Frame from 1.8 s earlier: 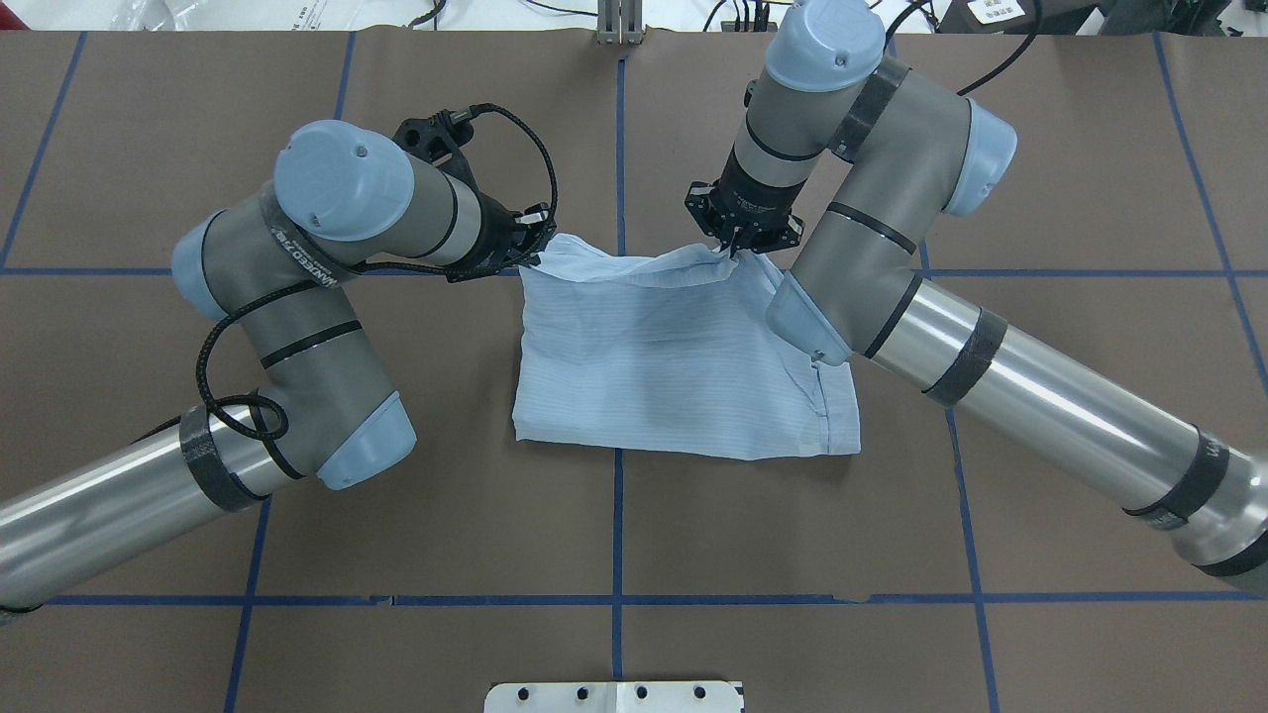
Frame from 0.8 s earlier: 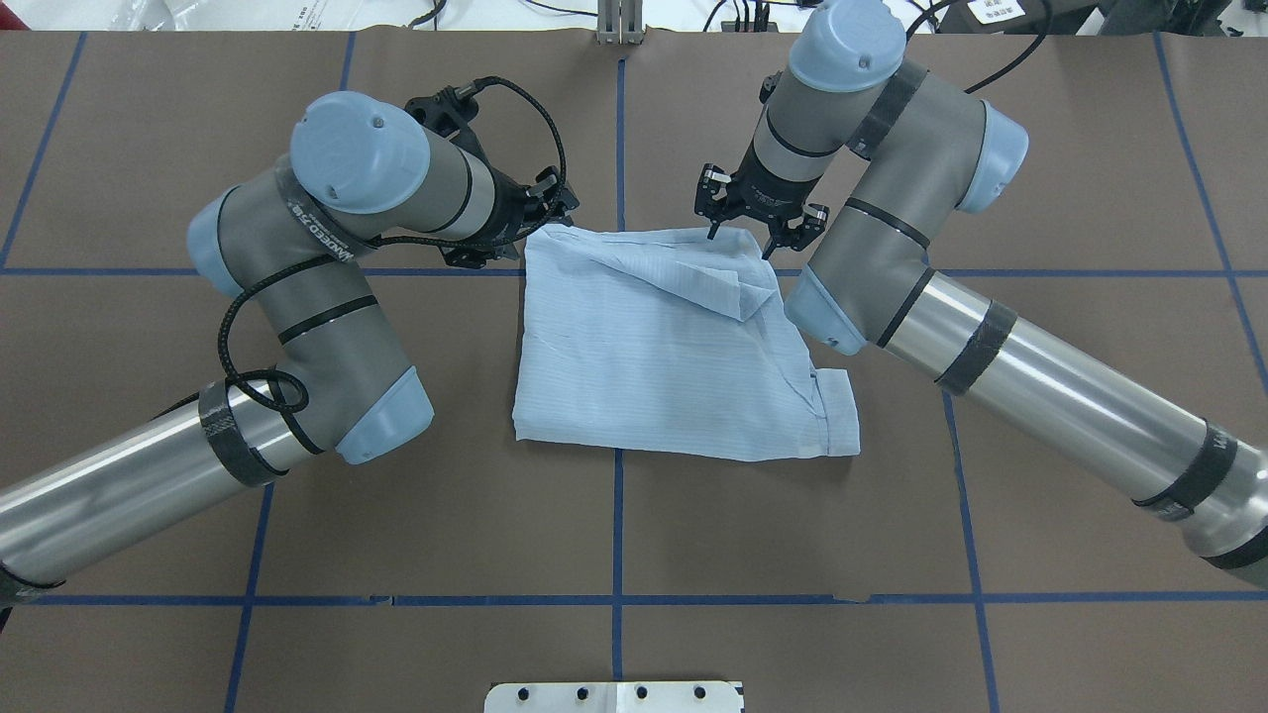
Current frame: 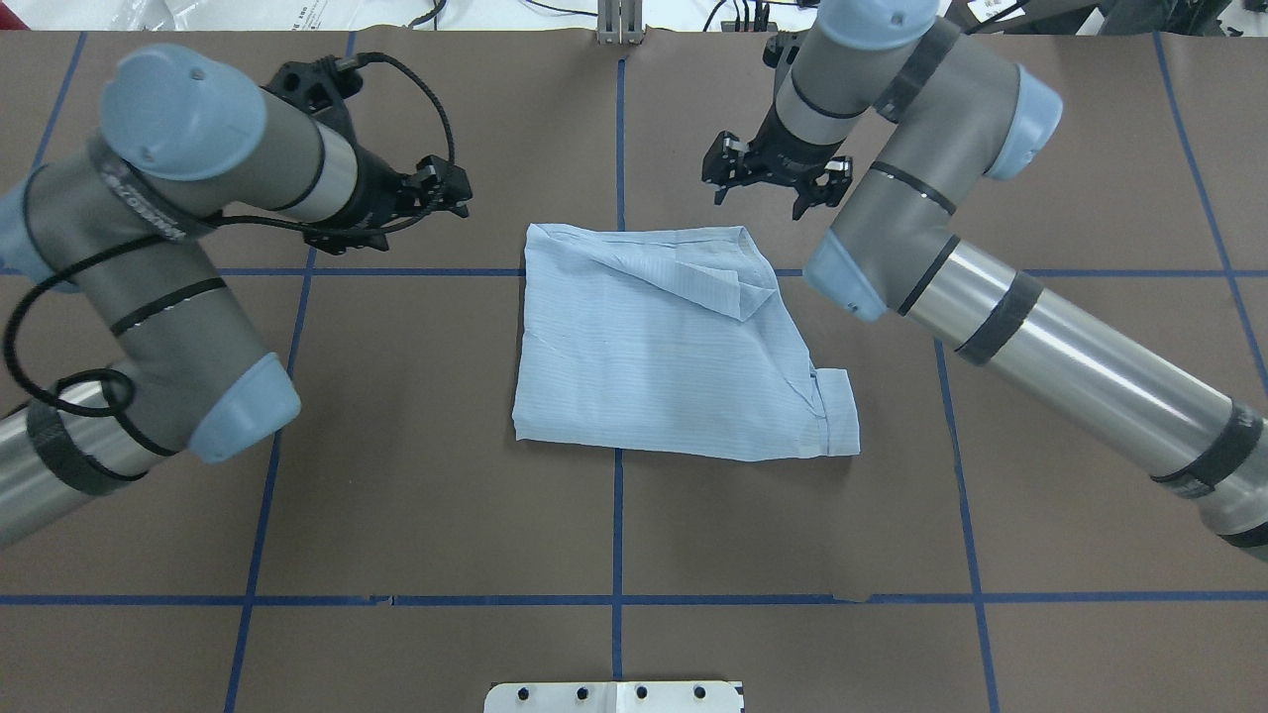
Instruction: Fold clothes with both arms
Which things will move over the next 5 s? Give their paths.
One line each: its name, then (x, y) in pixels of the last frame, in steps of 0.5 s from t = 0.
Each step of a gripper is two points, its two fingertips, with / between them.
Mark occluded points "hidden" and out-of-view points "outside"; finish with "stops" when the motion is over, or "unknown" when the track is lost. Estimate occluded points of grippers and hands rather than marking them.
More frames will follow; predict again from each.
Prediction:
robot's left gripper: (393, 239)/(465, 209) (215, 189)/(294, 180) outside/(51, 153) outside outside outside outside outside outside stops
robot's right gripper: (721, 202)/(791, 216) (893, 132)/(964, 136) (1118, 136)/(1185, 130) outside outside outside outside outside outside outside outside

